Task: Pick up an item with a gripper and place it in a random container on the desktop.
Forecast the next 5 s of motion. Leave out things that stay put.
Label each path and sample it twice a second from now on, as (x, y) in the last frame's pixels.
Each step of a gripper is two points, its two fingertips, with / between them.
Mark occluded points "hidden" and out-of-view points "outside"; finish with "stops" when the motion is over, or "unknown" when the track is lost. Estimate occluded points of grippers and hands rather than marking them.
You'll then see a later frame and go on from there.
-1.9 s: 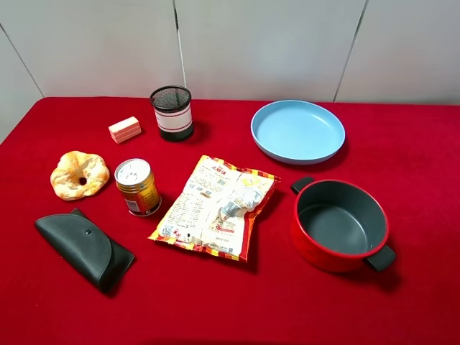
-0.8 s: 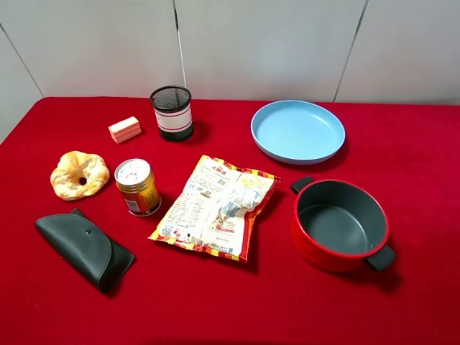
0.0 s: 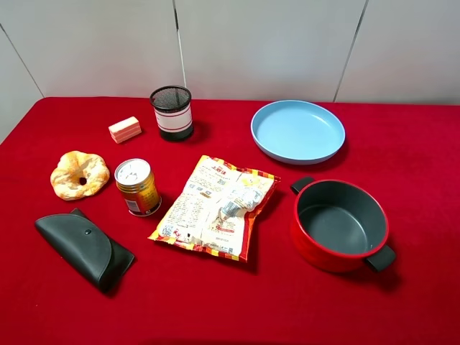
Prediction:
black robot gripper: outside outside outside (418, 132)/(425, 127) (378, 121)/(411, 117) (318, 129)/(364, 123) (267, 156)/(303, 144) (219, 188)/(247, 169) (202, 206)/(234, 174) (203, 224)/(234, 182) (203, 228)/(233, 186)

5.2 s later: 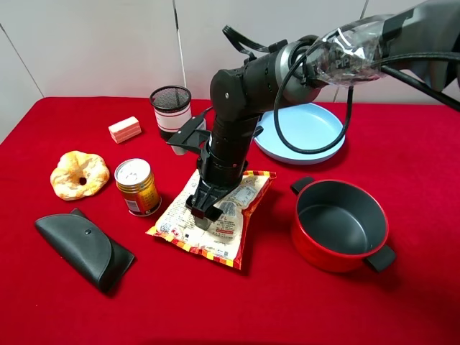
red and white snack bag: (212, 212) (209, 201) (210, 200) (211, 201) (220, 202) (221, 193) (216, 176) (210, 150) (210, 133) (228, 119) (262, 88)
black robot gripper: (203, 229)/(233, 187) (210, 203)/(218, 194) (212, 202)/(217, 195) (212, 202)/(217, 196) (219, 203)/(224, 197) (220, 193)/(225, 186) (214, 176)/(219, 169) (206, 147)/(212, 142) (204, 129)/(210, 124) (223, 114)/(228, 110) (256, 84)/(261, 80)

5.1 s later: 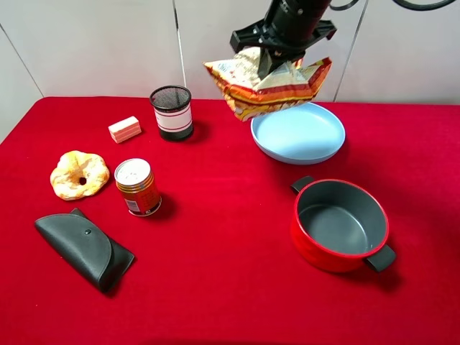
red and white snack bag: (267, 83) (290, 78) (300, 90) (302, 102) (301, 116) (299, 121) stops
black robot gripper: (261, 79)/(266, 75) (283, 74)/(288, 71) (294, 86)/(299, 83) (296, 97)/(301, 94) (297, 108)/(306, 104) (292, 104)/(318, 97) (288, 97)/(327, 89) (291, 90)/(339, 81) (301, 81)/(353, 73) (311, 64)/(367, 59) (337, 77)/(401, 72)

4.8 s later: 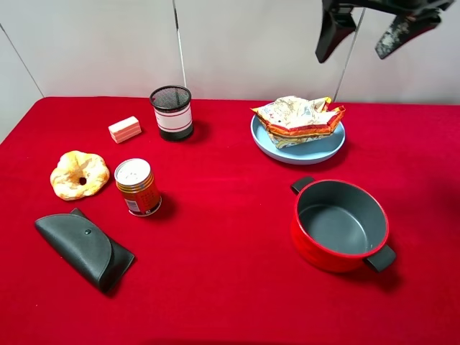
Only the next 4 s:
black robot gripper: (321, 62)/(380, 58) (356, 94)/(422, 87) (408, 133)/(449, 130) (451, 157)/(459, 157) outside outside outside outside outside

